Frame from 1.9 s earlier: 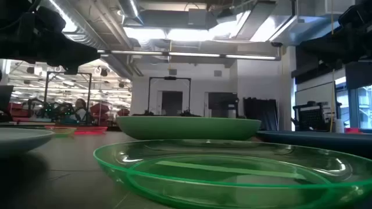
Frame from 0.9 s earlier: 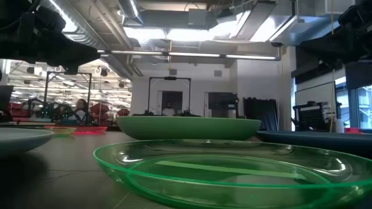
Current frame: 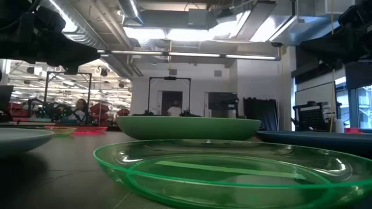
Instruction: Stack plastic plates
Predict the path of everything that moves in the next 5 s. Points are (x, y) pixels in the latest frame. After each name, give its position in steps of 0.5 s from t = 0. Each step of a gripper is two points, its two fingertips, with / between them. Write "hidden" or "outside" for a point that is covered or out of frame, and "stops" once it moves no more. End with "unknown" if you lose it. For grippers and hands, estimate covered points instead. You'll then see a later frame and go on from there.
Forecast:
left gripper: (99, 53)/(99, 57) (99, 53)/(99, 57) (97, 42)/(100, 48) (91, 3)/(95, 13) (103, 14)/(106, 24) (114, 25)/(117, 35) (130, 18)/(133, 30) (147, 12)/(150, 25) (138, 6)/(144, 20) (96, 1)/(103, 14) (80, 1)/(86, 14)
right gripper: (300, 43)/(296, 48) (300, 43)/(296, 48) (299, 43)/(295, 48) (287, 63)/(286, 67) (275, 65)/(274, 70) (262, 68)/(262, 72) (255, 64)/(255, 68) (248, 60)/(248, 65) (221, 58)/(222, 64) (163, 52)/(168, 64) (80, 71)/(98, 83)

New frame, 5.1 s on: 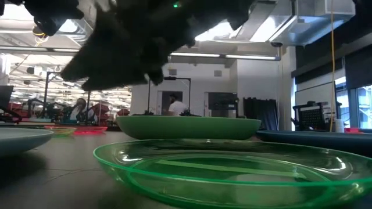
pale grey plate: (17, 141) (15, 141) (14, 140) (29, 146) (47, 155) (66, 163) (70, 148) (71, 91) (67, 116) (83, 118) (110, 114)
transparent green plate: (238, 173) (238, 173) (238, 173) (258, 169) (284, 164) (309, 159) (314, 158) stops
left gripper: (78, 2)/(84, 15) (78, 0)/(84, 12) (78, 0)/(84, 12) (78, 1)/(83, 12) (78, 1)/(83, 12) (77, 2)/(82, 13) (77, 2)/(82, 13) outside (81, 14)/(87, 25) (88, 10)/(91, 21) (93, 7)/(95, 18)
right gripper: (62, 76)/(83, 88) (32, 122)/(62, 133) (15, 135)/(50, 146) (26, 135)/(54, 146) (43, 134)/(62, 144) (60, 134)/(69, 142) (65, 129)/(72, 136) (81, 113)/(86, 119) (84, 112)/(89, 118) (97, 78)/(102, 83) (118, 48)/(123, 52)

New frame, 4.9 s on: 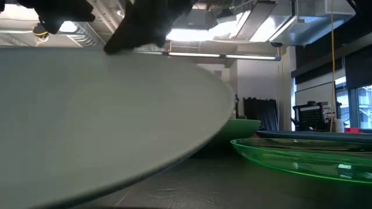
pale grey plate: (96, 119) (166, 96) (235, 73) (305, 50) (323, 85) (325, 107) (320, 121) (320, 126) (319, 129) (318, 132) (317, 135)
transparent green plate: (314, 158) (315, 159) (317, 159) (319, 159) (313, 163) (299, 175) (294, 176) stops
opaque green plate: (194, 129) (194, 129) (194, 129) (194, 129) (193, 129) (192, 129) (192, 129) (192, 129) (190, 129) (188, 129) (186, 129)
left gripper: (92, 7)/(95, 18) (97, 9)/(98, 20) (101, 12)/(102, 21) (106, 15)/(105, 23) (109, 0)/(110, 6) outside outside outside outside outside outside
right gripper: (107, 51)/(112, 55) (163, 35)/(167, 38) (219, 19)/(222, 21) (274, 3)/(277, 5) (304, 34)/(307, 36) (307, 79)/(310, 82) (299, 103)/(302, 106) (308, 113)/(311, 117) (312, 120)/(316, 123) (316, 126)/(321, 129) (320, 132)/(326, 135)

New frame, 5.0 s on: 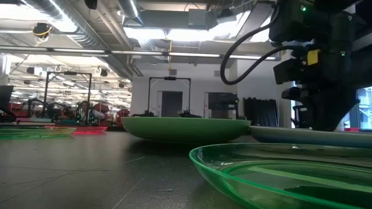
pale grey plate: (317, 135) (310, 134) stops
opaque green plate: (186, 129) (175, 129) (173, 129) (173, 129) (174, 129) (184, 110) (220, 106) (263, 108) (305, 110) (313, 114) (312, 120)
dark blue plate: (319, 143) (312, 142) stops
right gripper: (320, 132)/(326, 135) (288, 122)/(294, 120) (234, 97)/(239, 98) (212, 111)/(223, 111) (206, 124)/(214, 133) (196, 97)/(197, 105) (240, 92)/(239, 100) (297, 94)/(298, 103) (355, 96)/(356, 106) outside outside

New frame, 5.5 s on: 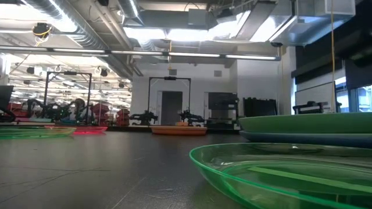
transparent green plate: (294, 176) (294, 176) (294, 176) (291, 176) (274, 177) (264, 177) stops
purple plate: hidden hidden hidden hidden hidden hidden hidden hidden (340, 42) (303, 91) (303, 105)
right gripper: outside outside outside outside outside outside outside outside outside (287, 75)/(290, 77) (290, 90)/(293, 96)

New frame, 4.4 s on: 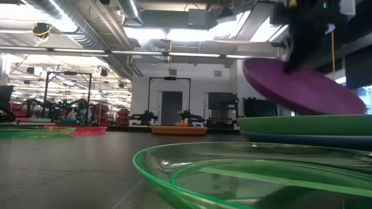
purple plate: (303, 89) (303, 104) (303, 118) hidden hidden hidden hidden hidden hidden hidden hidden
orange plate: (178, 131) (178, 131) (178, 131) (178, 131) (178, 131) (178, 131) (178, 131) (176, 130) (178, 121) (208, 89) (253, 66)
left gripper: outside outside outside (158, 17)/(157, 24) (167, 55)/(166, 61) (171, 102)/(169, 106) (170, 122)/(168, 127) (170, 127)/(169, 135) (176, 117)/(175, 124) (200, 82)/(199, 88) (241, 59)/(241, 65)
right gripper: (286, 73)/(289, 74) (290, 88)/(293, 93) (294, 104)/(296, 112) (284, 96)/(287, 99) (251, 70)/(253, 72) (236, 73)/(238, 77) (235, 79)/(237, 84) (235, 79)/(237, 83) (245, 62)/(247, 66) (279, 18)/(281, 22) (306, 5)/(308, 9)

